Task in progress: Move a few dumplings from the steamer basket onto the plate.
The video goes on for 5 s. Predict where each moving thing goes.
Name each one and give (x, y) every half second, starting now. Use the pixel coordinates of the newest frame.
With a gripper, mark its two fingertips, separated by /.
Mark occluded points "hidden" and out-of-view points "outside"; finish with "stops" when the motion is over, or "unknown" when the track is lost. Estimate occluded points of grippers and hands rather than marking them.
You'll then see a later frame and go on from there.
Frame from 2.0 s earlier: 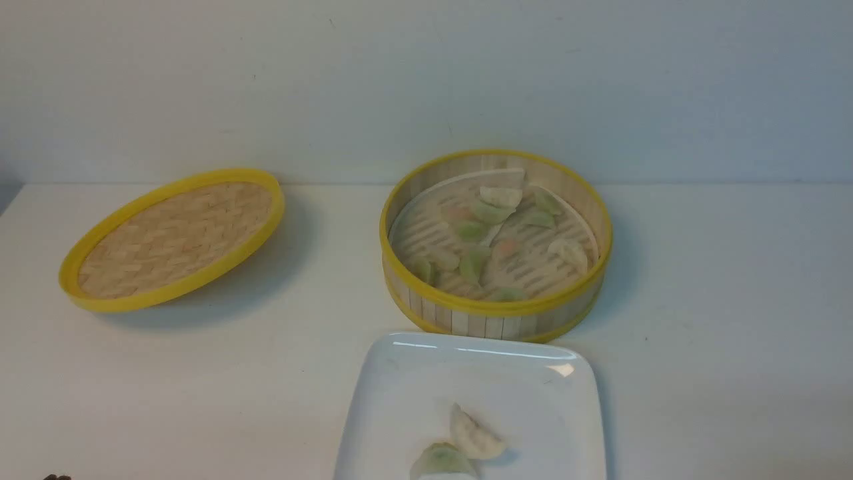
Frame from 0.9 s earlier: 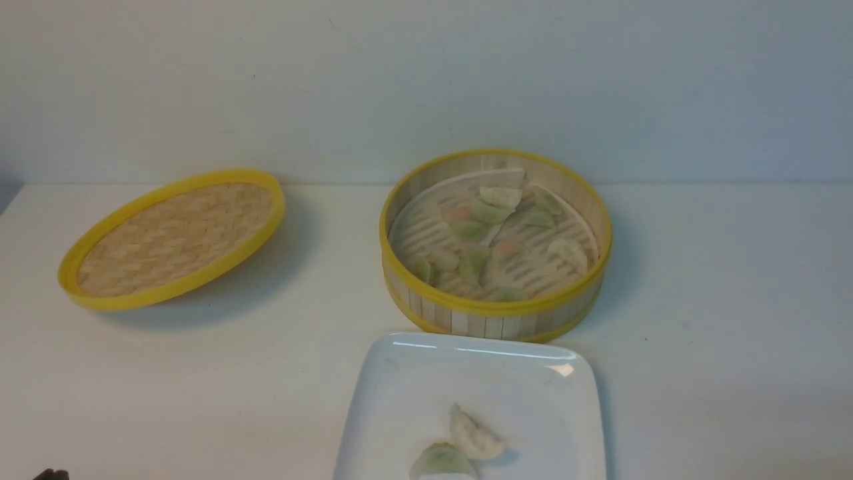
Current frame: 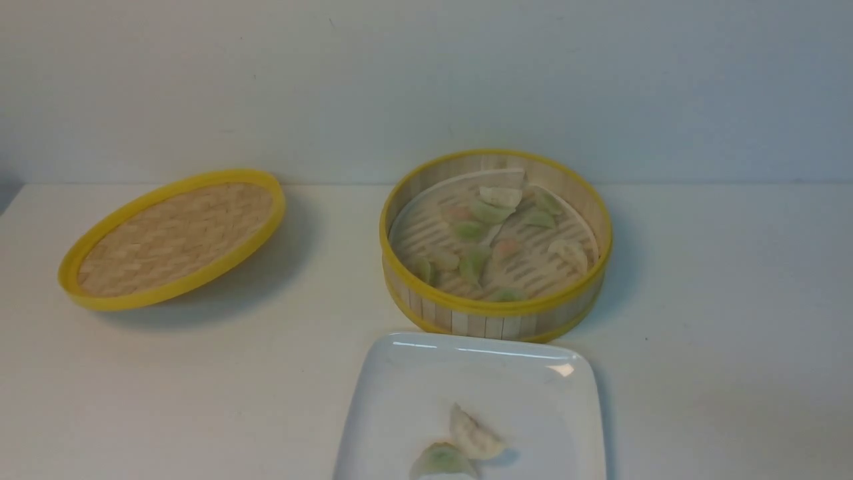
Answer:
green dumpling: (473, 264) (473, 264) (473, 264) (473, 258) (472, 244) (471, 229) (445, 282) (412, 369) (400, 406) stops
robot's left gripper: outside (192, 304)/(192, 304) (387, 225)/(387, 225) (467, 236)/(479, 243) (469, 252)/(488, 263) (478, 218)/(491, 226) (427, 219)/(442, 228) (409, 369)/(422, 382) (401, 382)/(423, 406) (378, 265)/(384, 270) (247, 315)/(247, 315)
robot's right gripper: outside outside outside outside outside outside outside outside outside (833, 268)/(833, 268) (641, 208)/(643, 208)

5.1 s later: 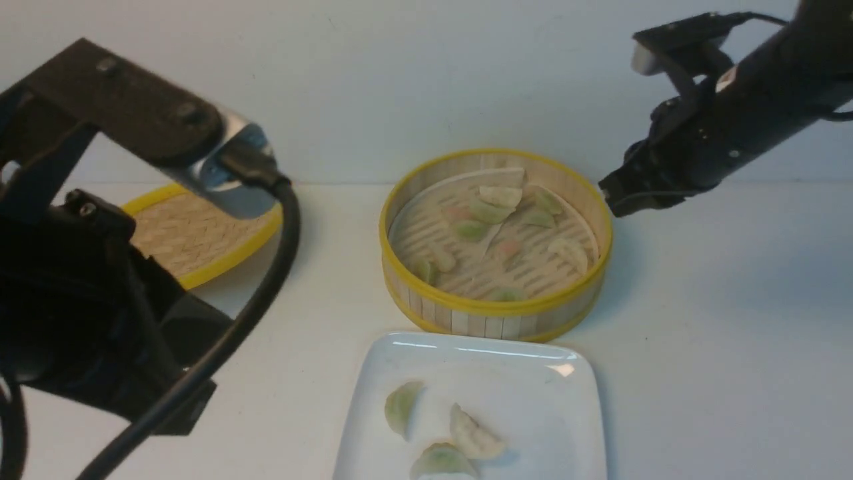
white dumpling: (569, 253) (569, 253) (576, 278) (587, 318) (589, 357) (553, 386) (525, 409) stops
robot's left gripper: (223, 336)/(223, 336) (197, 375)/(197, 375) (187, 373)/(187, 373) (198, 353)/(198, 353) (208, 341)/(208, 341) (209, 342)/(209, 342) (209, 341)/(209, 341) (232, 288)/(232, 288) (248, 258)/(248, 258) (137, 302)/(137, 302) (125, 398)/(125, 398)
robot's right gripper: (618, 206)/(622, 204) (541, 233)/(567, 217) (563, 251)/(574, 245) (598, 121)/(613, 114) (558, 367)/(571, 357) (517, 400)/(530, 390) (539, 324)/(567, 304) outside outside outside outside

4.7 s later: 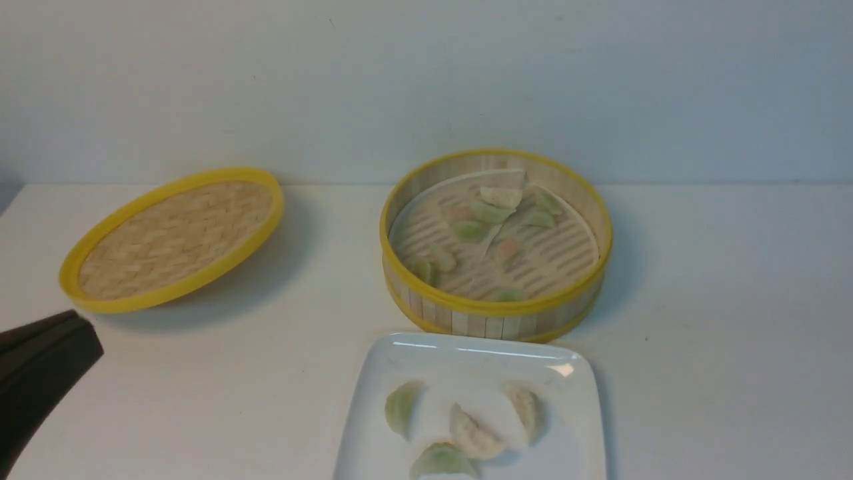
robot's left gripper: (97, 338)/(97, 338) (127, 404)/(127, 404) (23, 416)/(23, 416) outside stops

